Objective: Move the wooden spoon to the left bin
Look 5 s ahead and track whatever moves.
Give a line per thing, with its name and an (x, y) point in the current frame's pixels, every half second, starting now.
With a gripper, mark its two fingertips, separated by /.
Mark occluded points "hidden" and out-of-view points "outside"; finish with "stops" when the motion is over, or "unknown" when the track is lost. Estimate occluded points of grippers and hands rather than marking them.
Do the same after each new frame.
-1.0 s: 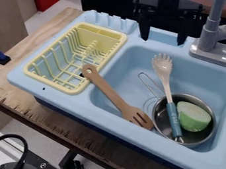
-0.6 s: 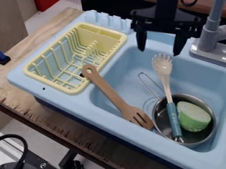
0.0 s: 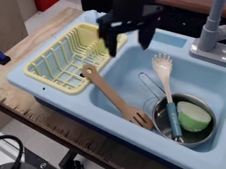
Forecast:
wooden slotted spatula: (119, 100) (119, 100) (119, 100) (120, 100) (118, 96) (109, 87) (105, 76) (101, 68) (95, 63) (90, 58) (86, 55)
black robot gripper: (113, 56)/(145, 49) (107, 78)/(133, 63) (103, 95)/(125, 75) (104, 101)/(120, 83) (104, 94)/(113, 83) (95, 84)/(104, 75) (93, 72)/(102, 64) (88, 65)/(97, 57) (81, 60)/(90, 52) (74, 55)/(83, 47) (69, 54)/(79, 45)

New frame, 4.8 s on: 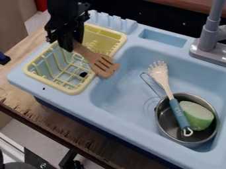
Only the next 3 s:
wooden slotted spatula: (87, 55) (85, 54) (83, 53) stops
black robot gripper: (70, 52)/(79, 44) (67, 57)/(79, 47) (64, 62)/(79, 50) (65, 58)/(84, 44) (93, 60)/(113, 44) (110, 63)/(134, 49) (128, 65)/(156, 54)

